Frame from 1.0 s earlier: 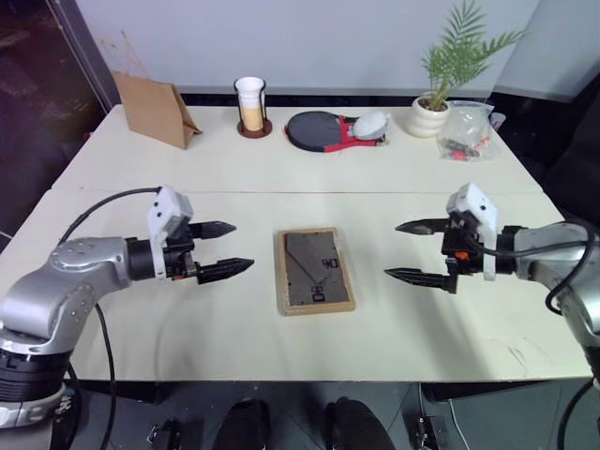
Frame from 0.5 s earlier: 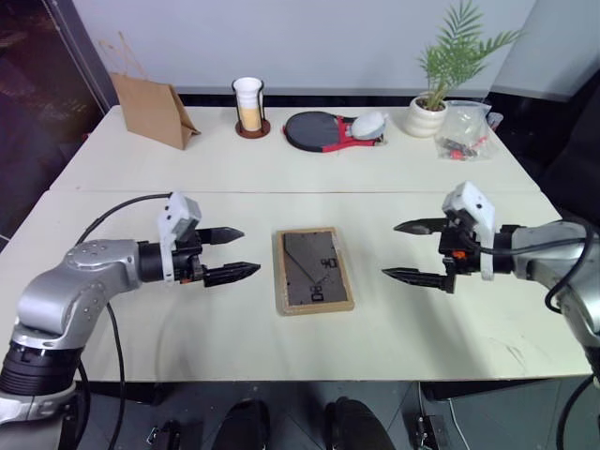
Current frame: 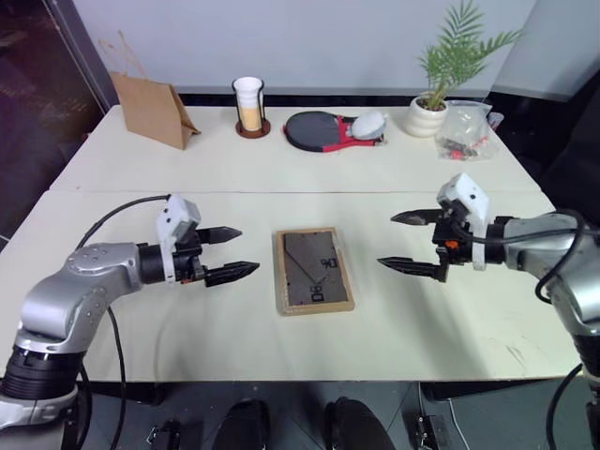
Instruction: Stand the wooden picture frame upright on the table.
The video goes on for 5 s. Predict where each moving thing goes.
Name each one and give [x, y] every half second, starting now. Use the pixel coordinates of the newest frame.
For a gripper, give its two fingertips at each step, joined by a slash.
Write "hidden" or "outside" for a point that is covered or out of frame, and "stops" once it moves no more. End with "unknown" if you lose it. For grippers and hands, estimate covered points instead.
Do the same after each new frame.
wooden picture frame: [313, 271] [313, 271] [311, 272] [304, 274] [303, 277] [296, 276] [285, 273] [291, 262] [298, 244] [306, 249] [306, 252]
left gripper: [242, 232]/[260, 264] [254, 255]/[256, 258] [275, 275]/[276, 278] [265, 283]/[267, 286] [246, 272]/[255, 280] [252, 275]/[266, 278] [267, 284]/[279, 278] [272, 274]/[277, 271] [278, 260]/[282, 255] [285, 266]/[290, 261] [286, 270]/[290, 265]
right gripper: [390, 219]/[377, 260] [369, 246]/[368, 249] [351, 271]/[350, 274] [340, 278]/[339, 280] [354, 278]/[353, 280] [341, 284]/[340, 287] [316, 290]/[315, 292] [335, 264]/[333, 267] [359, 211]/[354, 218] [312, 203]/[293, 229] [302, 212]/[280, 241]

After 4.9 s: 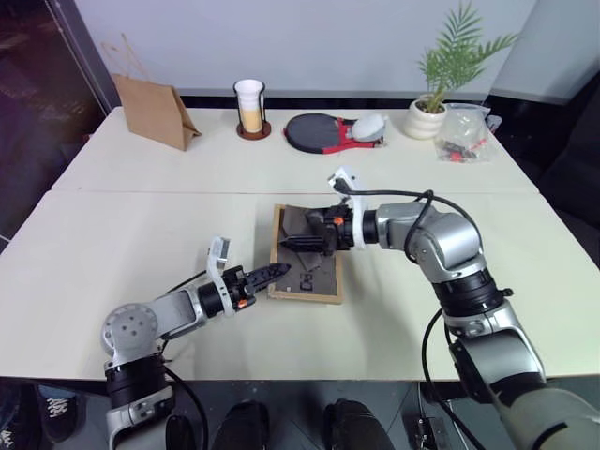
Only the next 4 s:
wooden picture frame: [307, 253] [305, 247] [305, 245] [306, 244] [308, 238] [310, 216] [310, 209] [298, 223] [308, 223]
left gripper: [286, 271]/[291, 266] [284, 264]/[289, 260] [284, 263]/[289, 258] [285, 262]/[289, 257] [278, 257]/[285, 255] [240, 244]/[255, 255] [211, 229]/[233, 252] [222, 233]/[242, 259] [232, 235]/[250, 261]
right gripper: [300, 216]/[278, 243] [308, 200]/[288, 234] [308, 200]/[297, 230] [307, 200]/[306, 226] [301, 205]/[306, 221] [313, 215]/[313, 230] [323, 233]/[318, 247] [313, 244]/[307, 258] [351, 247]/[352, 277]

